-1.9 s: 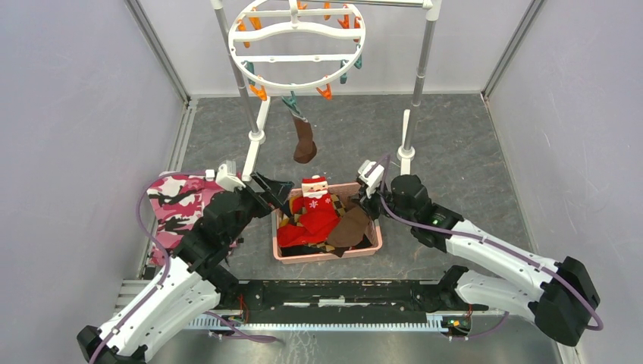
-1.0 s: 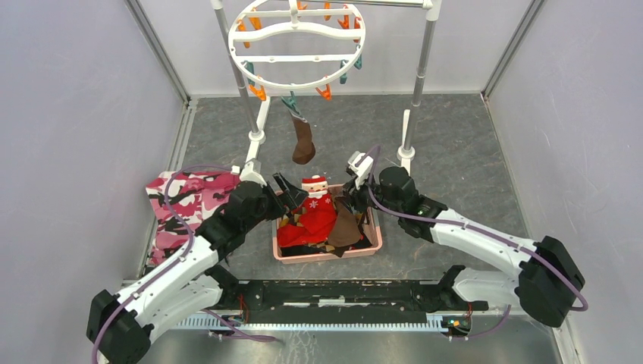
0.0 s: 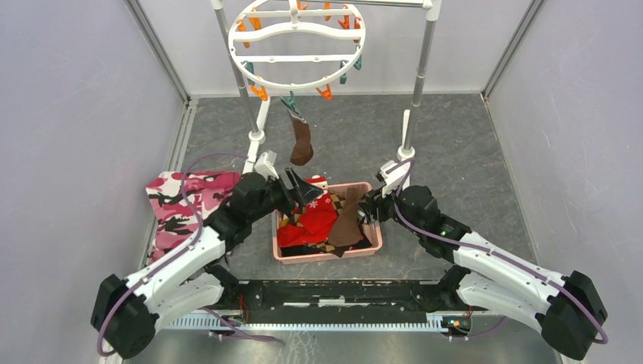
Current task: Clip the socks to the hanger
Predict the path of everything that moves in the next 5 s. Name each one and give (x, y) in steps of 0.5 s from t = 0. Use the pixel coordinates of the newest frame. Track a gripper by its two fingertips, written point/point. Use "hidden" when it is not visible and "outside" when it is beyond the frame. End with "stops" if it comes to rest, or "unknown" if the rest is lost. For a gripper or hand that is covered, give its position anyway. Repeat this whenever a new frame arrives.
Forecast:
brown sock with striped cuff: (347, 221) (348, 221) (347, 222) (342, 216) (323, 211) (324, 205) (325, 200) (325, 193) (325, 199) (322, 206) (319, 206)
robot's left gripper: (305, 195)/(321, 190) (332, 202)/(351, 203) (346, 209)/(355, 210) (336, 198)/(336, 198) (323, 196)/(323, 196) (325, 198)/(325, 198) (313, 201)/(324, 206) (300, 186)/(313, 189) (299, 182)/(312, 185) (311, 192)/(319, 190) (314, 186)/(317, 185)
robot's right gripper: (359, 201)/(373, 192) (369, 194)/(384, 188) (374, 192)/(389, 188) (365, 196)/(380, 189) (341, 216)/(358, 197) (331, 215)/(346, 195) (344, 181)/(344, 181) (337, 149)/(337, 149) (331, 175)/(331, 175) (325, 184)/(325, 184) (324, 185)/(324, 185)

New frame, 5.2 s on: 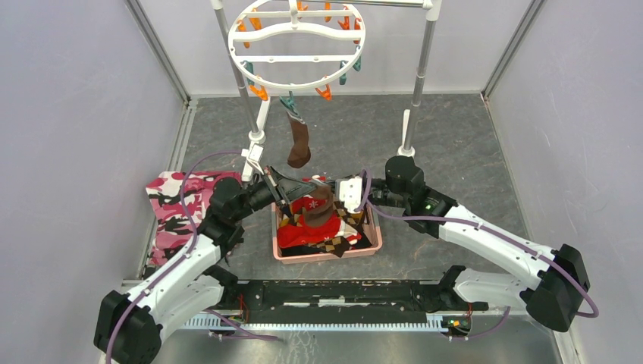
robot's left gripper: (315, 185)/(315, 185) (301, 194)/(301, 194) (296, 184)/(296, 184) (300, 188)/(300, 188) (303, 190)/(303, 190) (295, 184)/(306, 199) (311, 183)/(317, 189) (320, 188)/(323, 189) (324, 188)/(324, 188) (306, 184)/(306, 184) (305, 180)/(305, 180)
robot's right gripper: (324, 186)/(324, 182) (342, 174)/(360, 145) (327, 197)/(340, 178) (311, 201)/(318, 188) (308, 190)/(308, 190) (327, 180)/(327, 180) (335, 197)/(335, 197) (333, 196)/(333, 196) (331, 199)/(332, 196) (334, 202)/(345, 170) (318, 198)/(323, 175)

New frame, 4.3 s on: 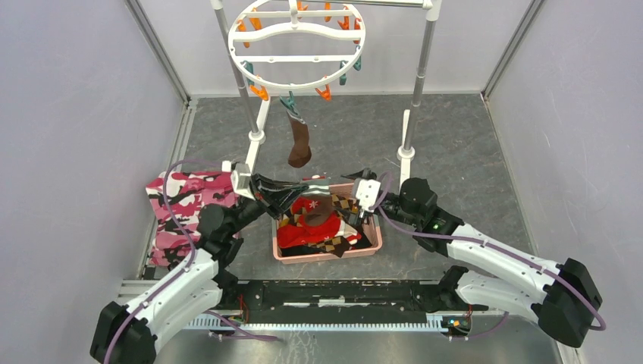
robot's left gripper: (308, 183)/(308, 183) (306, 180)/(306, 180) (306, 179)/(306, 179) (298, 166)/(308, 180) (313, 165)/(320, 178) (328, 174)/(329, 179) (315, 185)/(315, 185) (311, 181)/(311, 181) (311, 180)/(311, 180) (296, 180)/(307, 199) (312, 194)/(318, 208)
robot's right gripper: (332, 205)/(341, 176) (321, 199)/(327, 172) (316, 182)/(316, 182) (330, 170)/(330, 170) (339, 172)/(339, 172) (338, 177)/(338, 177) (335, 188)/(340, 158) (324, 196)/(326, 174) (319, 191)/(319, 186) (335, 184)/(335, 184) (332, 207)/(332, 207)

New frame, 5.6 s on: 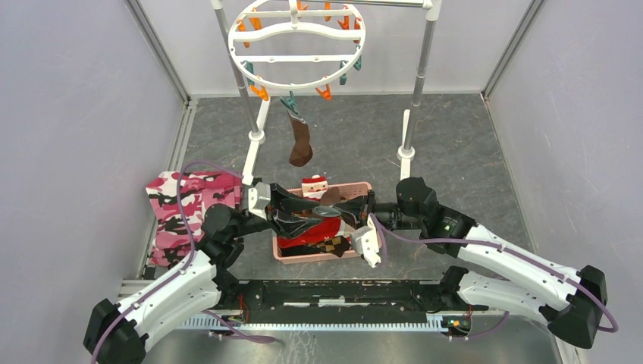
brown sock with striped cuff: (329, 204) (329, 203) (330, 202) (330, 202) (323, 205) (319, 202) (318, 201) (321, 198) (336, 181) (345, 166) (344, 156)
robot's left gripper: (320, 204)/(322, 218) (322, 202)/(325, 214) (317, 196)/(322, 210) (324, 210)/(325, 214) (317, 203)/(317, 203) (305, 188)/(305, 188) (305, 183)/(305, 183) (305, 181)/(305, 181) (297, 158)/(314, 181) (309, 145)/(327, 160) (309, 139)/(323, 145)
robot's right gripper: (333, 208)/(333, 208) (333, 208)/(333, 208) (334, 208)/(334, 208) (334, 208)/(334, 208) (333, 208)/(331, 194) (332, 190)/(335, 166) (323, 190)/(325, 171) (317, 185)/(317, 185) (337, 152)/(337, 152) (351, 136)/(351, 136) (346, 124)/(346, 124)

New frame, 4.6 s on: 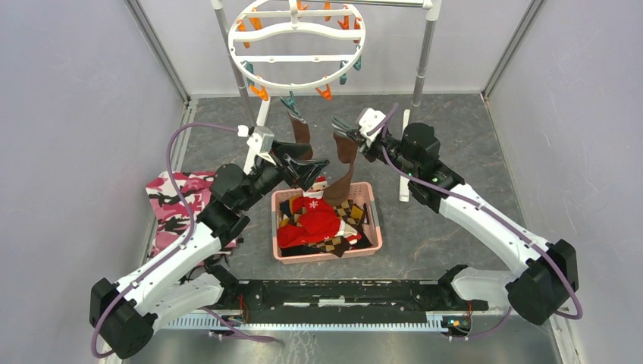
brown sock with striped cuff: (344, 163) (345, 154) (347, 155) (347, 155) (347, 155) (347, 155) (347, 155) (347, 155) (346, 153) (346, 150) (346, 147)
robot's left gripper: (310, 145)/(327, 159) (309, 129)/(323, 131) (312, 118)/(331, 111) (316, 108)/(342, 97) (320, 100)/(344, 91) (314, 93)/(336, 84) (312, 88)/(334, 78) (314, 87)/(330, 80) (314, 86)/(326, 82) stops
robot's right gripper: (348, 131)/(348, 131) (347, 122)/(347, 122) (350, 126)/(350, 126) (348, 124)/(348, 124) (350, 124)/(350, 124) (351, 124)/(351, 124) (352, 124)/(352, 124) (352, 123)/(352, 123) (352, 124)/(352, 124) (351, 124)/(351, 124) (343, 113)/(343, 113)

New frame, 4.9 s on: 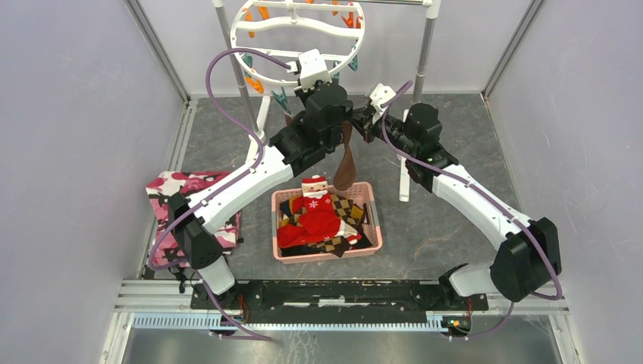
brown sock with striped cuff: (346, 148) (346, 141) (346, 135) (342, 136) (339, 133) (327, 132) (321, 129) stops
robot's left gripper: (317, 84)/(321, 82) (317, 84)/(321, 83) (318, 84)/(322, 83) (314, 86)/(325, 83) (304, 90)/(326, 82) (298, 97)/(322, 88) (290, 119)/(316, 114) (289, 168)/(313, 178) (289, 195)/(311, 204) (279, 196)/(303, 202) (277, 197)/(301, 202)
robot's right gripper: (344, 113)/(344, 113) (338, 110)/(338, 110) (337, 106)/(337, 106) (337, 103)/(337, 103) (337, 106)/(340, 101) (332, 122)/(344, 105) (338, 147)/(354, 123) (344, 174)/(361, 148) (337, 208)/(347, 181) (328, 224)/(337, 199) (325, 219)/(334, 193)

